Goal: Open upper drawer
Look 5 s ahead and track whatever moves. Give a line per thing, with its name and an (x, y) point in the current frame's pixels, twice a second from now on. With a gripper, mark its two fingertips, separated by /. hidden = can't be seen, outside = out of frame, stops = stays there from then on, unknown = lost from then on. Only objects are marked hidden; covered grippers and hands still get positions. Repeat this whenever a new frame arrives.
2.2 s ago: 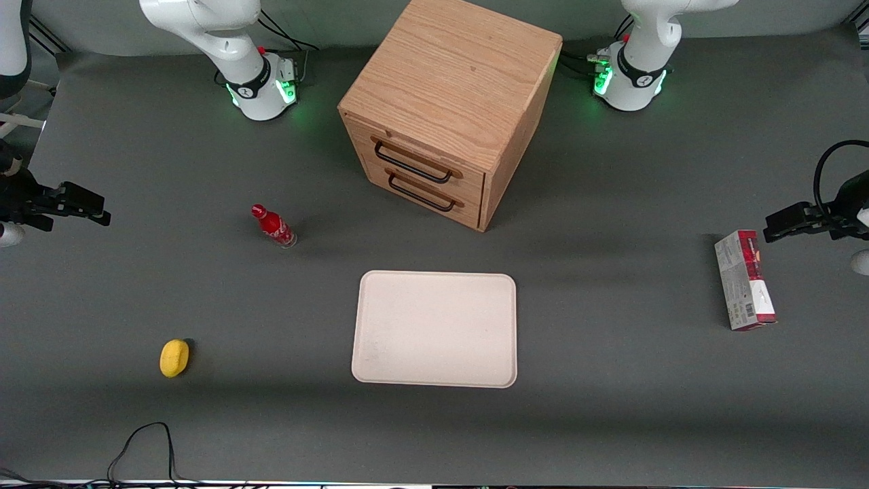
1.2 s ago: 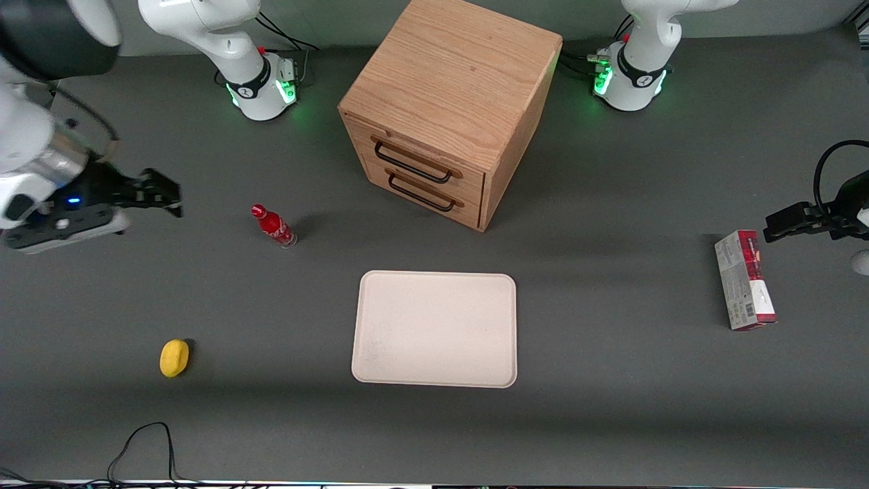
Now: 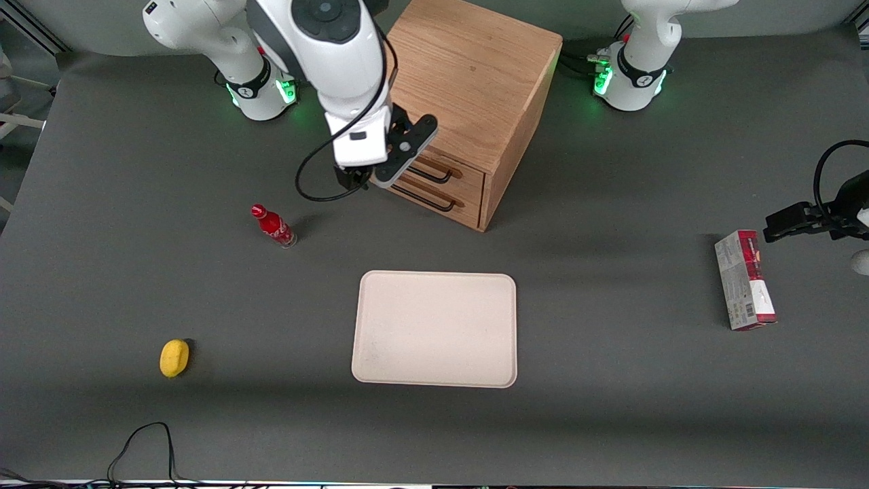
upper wooden drawer with black handle: (441, 114) (441, 114) (441, 114) (441, 114) (441, 114) (441, 115) (436, 124) (426, 142) (416, 159) (407, 174) (399, 190)
gripper: (362, 186)/(395, 151) (373, 183)/(401, 143) (377, 183)/(404, 144) (380, 195)/(405, 157) (387, 198)/(410, 163) (386, 204)/(409, 169) (381, 213)/(404, 179) (363, 236)/(387, 200) (360, 254)/(385, 219) (346, 275)/(372, 240) (335, 291)/(363, 256)

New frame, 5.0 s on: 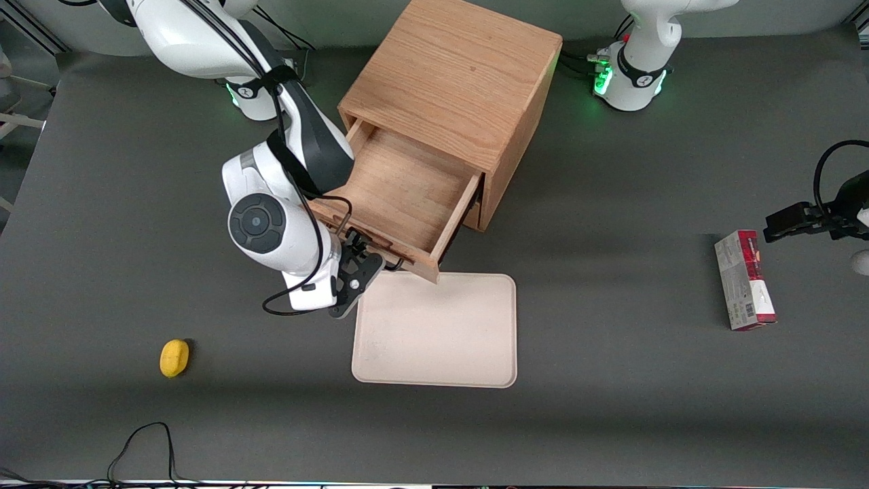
upper wooden drawer with black handle: (399, 189) (393, 200) (388, 207) (386, 211) stops
gripper: (336, 290)/(363, 255) (323, 301)/(352, 267) (318, 313)/(348, 279) (313, 319)/(342, 285) (297, 315)/(329, 279) (242, 295)/(283, 259) (143, 262)/(194, 247) (84, 242)/(131, 236) (75, 238)/(125, 233) (68, 239)/(120, 235) (64, 242)/(116, 238)

